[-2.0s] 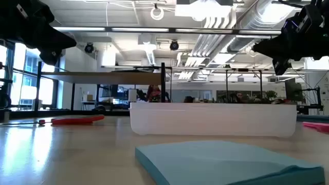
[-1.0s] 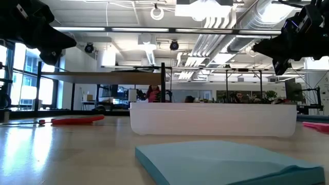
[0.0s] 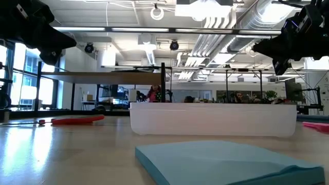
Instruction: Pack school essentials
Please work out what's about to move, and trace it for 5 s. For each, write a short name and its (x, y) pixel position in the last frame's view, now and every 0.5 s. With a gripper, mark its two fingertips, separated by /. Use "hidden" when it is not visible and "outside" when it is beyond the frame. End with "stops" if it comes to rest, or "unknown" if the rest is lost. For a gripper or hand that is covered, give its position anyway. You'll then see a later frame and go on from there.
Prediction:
robot's right gripper: (253, 49)/(253, 49) (253, 49)/(253, 49) (253, 49)/(253, 49) (253, 49)/(253, 49) (253, 49)/(253, 49) (253, 49)/(253, 49) (254, 38)/(254, 38) (262, 34)/(262, 34) (268, 40)/(268, 40) (281, 58)/(281, 58) (303, 72)/(306, 72)

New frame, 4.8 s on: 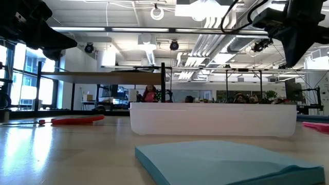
pink scissors: (321, 127) (321, 127) (321, 127) (321, 127) (321, 127) (318, 127) (315, 127) (314, 127) (295, 111) (246, 78) (223, 76)
robot's right gripper: (292, 67)/(292, 67) (304, 80)/(319, 81) (311, 106)/outside (312, 120)/outside (317, 133)/outside (327, 134)/outside outside (326, 132)/outside (295, 113)/(301, 114) (256, 78)/(260, 79) (228, 60)/(228, 63)

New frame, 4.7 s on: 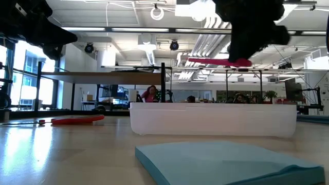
pink scissors: (221, 62) (225, 85) (228, 108) (231, 126) stops
robot's left gripper: (77, 38)/(76, 38) (76, 38)/(76, 37) (73, 29)/(72, 27) (74, 28)/(74, 27) (78, 35)/(74, 26) (80, 8)/outside (94, 26)/(92, 18) (96, 55)/(98, 48) (88, 90)/(94, 86) (95, 104)/(101, 101) (92, 118)/(99, 117)
robot's right gripper: (231, 63)/(234, 65) (225, 77)/(225, 79) (234, 111)/(233, 112) (227, 110)/(229, 113) (208, 77)/(215, 84) (205, 32)/(211, 41) (215, 22)/(222, 28) (232, 39)/(239, 44) (234, 45)/(239, 48) (233, 48)/(237, 51) (233, 48)/(238, 51)

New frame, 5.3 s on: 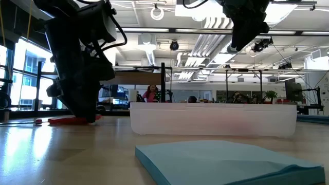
red-handled scissors: (59, 121) (59, 121) (67, 113) (100, 81) (135, 62) (170, 48) (196, 48) (212, 71) (227, 93) (236, 107) (236, 107)
robot's left gripper: (90, 125)/(96, 125) (88, 126)/(90, 126) (93, 120)/(93, 120) (127, 81)/(127, 81) (180, 24)/(180, 24) (200, 19)/(200, 18) (217, 20)/(216, 19) (226, 45)/(226, 45) (218, 61)/(217, 60) (217, 63)/(217, 60) (195, 31)/(194, 26)
robot's right gripper: (233, 48)/(238, 51) (234, 48)/(238, 51) (234, 48)/(238, 51) (233, 48)/(237, 51) (229, 42)/(234, 45) (224, 33)/(230, 35) (225, 34)/(231, 36) (226, 34)/(231, 37) (226, 34)/(232, 37) (226, 34)/(232, 37) (229, 23)/(233, 29)

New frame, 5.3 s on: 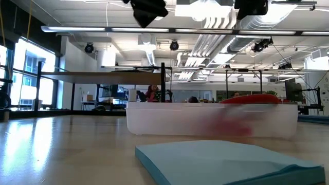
red-handled scissors: (236, 107) (236, 107) (236, 107) (236, 107) (236, 107) (236, 107) (238, 115) hidden hidden hidden hidden
robot's left gripper: (167, 18)/(165, 13) (153, 46)/(151, 41) (154, 69)/(153, 65) (156, 86)/(156, 84) (157, 99)/(157, 97) (152, 108)/(152, 106) (152, 108)/(152, 106) (152, 108)/(151, 105) (152, 79)/(151, 75) (139, 48)/(138, 44) (134, 38)/(134, 34)
robot's right gripper: (238, 10)/(240, 19) (237, 14)/(236, 28) (239, 56)/(237, 64) (246, 84)/(244, 88) (251, 98)/(248, 100) (249, 99)/(246, 100) (257, 114)/(253, 113) (250, 103)/(248, 102) (228, 47)/(232, 53) (224, 32)/(231, 36) (240, 29)/(246, 31)

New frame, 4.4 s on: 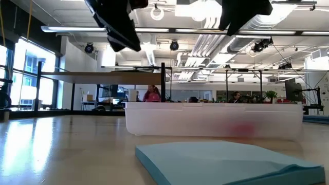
robot's left gripper: (142, 52)/(142, 48) (134, 37)/(134, 34) (136, 43)/(136, 40) (136, 46)/(137, 44) stops
robot's right gripper: (222, 31)/(229, 36) (237, 30)/(243, 33) (246, 35)/(254, 38) (235, 78)/(243, 81) (234, 104)/(242, 105) (232, 117)/(241, 117) (235, 123)/(243, 122) (238, 123)/(243, 123) (241, 123)/(241, 123) (242, 117)/(242, 117) (234, 88)/(234, 88)

